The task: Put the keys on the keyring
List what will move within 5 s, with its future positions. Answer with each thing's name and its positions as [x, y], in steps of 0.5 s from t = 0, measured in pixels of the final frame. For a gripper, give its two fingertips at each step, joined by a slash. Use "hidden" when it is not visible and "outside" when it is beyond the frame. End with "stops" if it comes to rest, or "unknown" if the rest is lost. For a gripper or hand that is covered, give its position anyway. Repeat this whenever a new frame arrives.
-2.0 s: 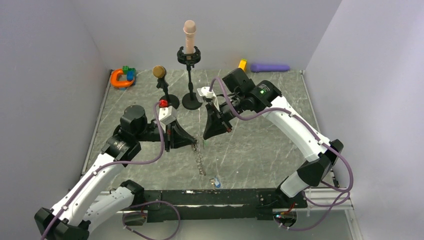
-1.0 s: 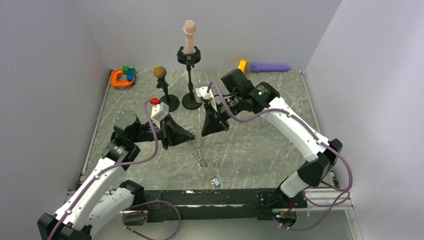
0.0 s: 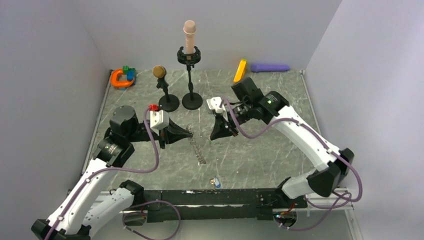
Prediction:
key with green tag: [211, 143] [206, 142] [202, 141] stops
robot's left gripper: [191, 134]/[191, 134] [194, 143]/[194, 143] [192, 142]/[192, 142] [193, 137]/[193, 137] stops
robot's right gripper: [210, 139]/[210, 139] [207, 132]/[207, 132] [202, 137]/[202, 137] [200, 137]/[200, 137] stops

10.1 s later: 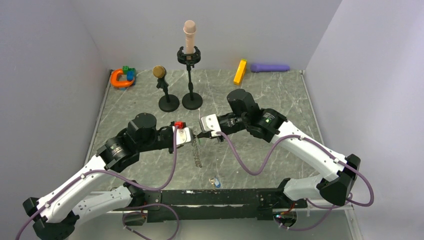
large metal keyring with small rings: [196, 148] [196, 147] [196, 147] [196, 146] [197, 141] [198, 136] [198, 135] [196, 134] [195, 133] [195, 132] [195, 136]
key with green tag: [198, 140] [199, 139] [199, 139] [199, 137] [197, 133] [197, 129] [198, 127] [198, 126] [199, 124] [195, 124] [196, 127]
robot's left gripper: [195, 137]/[195, 137] [194, 136]/[194, 136] [195, 135]/[195, 135] [195, 132]/[195, 132] [193, 126]/[193, 126] [194, 120]/[194, 120] [194, 118]/[194, 118] [193, 118]/[193, 118] [192, 116]/[192, 116] [189, 116]/[189, 116] [191, 121]/[191, 121]
robot's right gripper: [197, 137]/[197, 137] [198, 136]/[198, 136] [199, 136]/[199, 136] [198, 135]/[198, 135] [196, 130]/[196, 130] [196, 126]/[196, 126] [197, 124]/[197, 124] [197, 124]/[197, 124] [196, 126]/[196, 123] [205, 121]/[205, 112] [200, 123]/[198, 113]

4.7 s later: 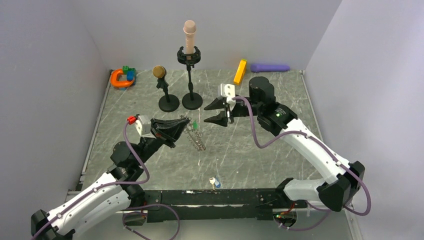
large metal keyring with small rings: [194, 134] [197, 138] [195, 139] [197, 139] [199, 139] [200, 138] [205, 141] [207, 140] [209, 142] [208, 144] [205, 142]
key with green tag: [194, 125] [197, 129] [199, 131] [199, 131] [199, 131] [201, 131] [207, 133] [209, 135] [210, 135] [209, 134] [207, 133]
robot's left gripper: [188, 118]/[188, 118] [195, 124]/[195, 124] [195, 124]/[195, 124] [195, 123]/[195, 123] [193, 123]/[194, 125] [188, 120]/[193, 129] [187, 120]/[194, 134] [196, 124]/[200, 136] [202, 127]/[206, 136] stops
robot's right gripper: [204, 120]/[203, 110] [198, 123]/[196, 115] [197, 125]/[196, 121] [196, 124]/[196, 123] [196, 124]/[196, 124] [198, 124]/[198, 124] [203, 127]/[203, 127] [206, 131]/[206, 131] [207, 130]/[207, 130] [206, 130]/[206, 130] [204, 128]/[204, 128]

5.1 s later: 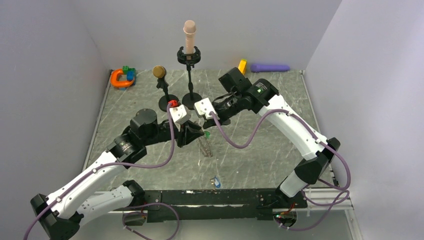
large metal keyring with small rings: [205, 141] [207, 143] [205, 143] [198, 140] [199, 131] [200, 127] [201, 125] [199, 124] [193, 126] [194, 127] [197, 127]
key with green tag: [207, 133] [208, 134] [205, 135] [200, 131] [199, 122] [199, 117] [199, 115] [199, 116] [198, 118] stops
robot's left gripper: [202, 128]/[204, 133] [203, 130]/[203, 130] [199, 129]/[199, 129] [196, 127]/[196, 127] [195, 117]/[195, 117] [195, 112]/[195, 112] [195, 111]/[195, 111] stops
robot's right gripper: [204, 128]/[204, 128] [204, 128]/[204, 128] [204, 129]/[202, 122] [207, 119]/[205, 112] [205, 120]/[203, 112] [204, 108]/[203, 102] [201, 109]/[200, 105] [200, 110]/[200, 110] [199, 115]/[199, 115] [204, 116]/[203, 112] [202, 109]/[201, 104]

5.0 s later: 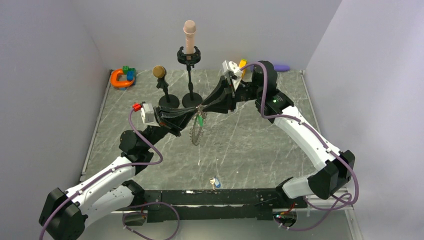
large metal keyring with small rings: [197, 127] [196, 128] [197, 127] [199, 130] [202, 134] [205, 138] stops
key with green tag: [201, 119] [201, 119] [202, 119] [203, 123] [205, 127] [207, 130] [208, 131] [208, 131] [207, 131] [205, 131] [204, 129]
robot's left gripper: [197, 108]/[197, 108] [197, 109]/[197, 109] [197, 109]/[197, 109] [186, 109]/[191, 118] [192, 114]/[196, 124] [198, 121]/[200, 130] [203, 124]/[204, 129] [203, 124]/[203, 126] [203, 126]/[203, 126] [200, 125]/[200, 125] [198, 122]/[198, 122]
robot's right gripper: [202, 109]/[201, 104] [199, 111]/[198, 110] [198, 111]/[198, 111] [200, 113]/[200, 113] [201, 121]/[201, 121] [203, 126]/[203, 126] [203, 126]/[203, 126] [203, 126]/[203, 126] [203, 126]/[203, 126] [201, 125]/[201, 125] [200, 123]/[200, 121]

